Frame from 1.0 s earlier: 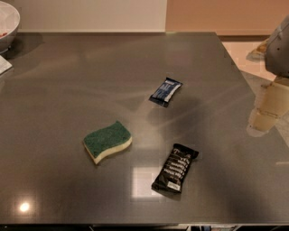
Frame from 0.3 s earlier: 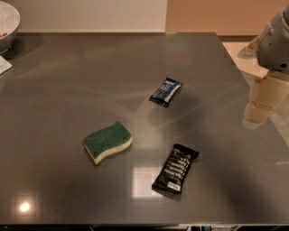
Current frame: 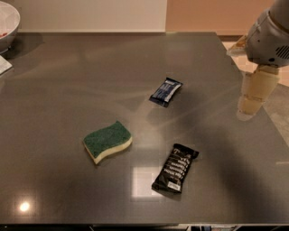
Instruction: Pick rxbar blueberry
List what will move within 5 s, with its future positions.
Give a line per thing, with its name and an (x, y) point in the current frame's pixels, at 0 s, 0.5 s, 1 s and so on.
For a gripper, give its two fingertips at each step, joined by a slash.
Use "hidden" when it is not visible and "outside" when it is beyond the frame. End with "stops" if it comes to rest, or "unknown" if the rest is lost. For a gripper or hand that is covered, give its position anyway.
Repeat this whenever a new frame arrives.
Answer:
robot gripper: (228, 53)/(243, 118) (211, 49)/(231, 107) (184, 49)/(213, 98) (164, 55)/(197, 96) (149, 64)/(185, 98) (147, 74)/(182, 101) (150, 80)/(177, 100) (155, 84)/(173, 97) (158, 86)/(170, 95) stops

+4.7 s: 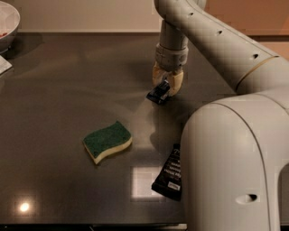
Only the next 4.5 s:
blue RXBAR blueberry snack bar: (164, 91) (164, 91) (165, 91) (165, 91) (165, 91) (166, 91) (166, 91) (167, 91) (170, 88) (173, 85)
robot gripper: (158, 86)/(169, 96) (158, 86)/(170, 96) (159, 86)/(170, 96) (159, 86)/(170, 95) (159, 86)/(171, 95) (160, 86)/(171, 95) (161, 86)/(172, 95) (161, 86)/(172, 95) (164, 83)/(177, 92) (168, 80)/(181, 89)

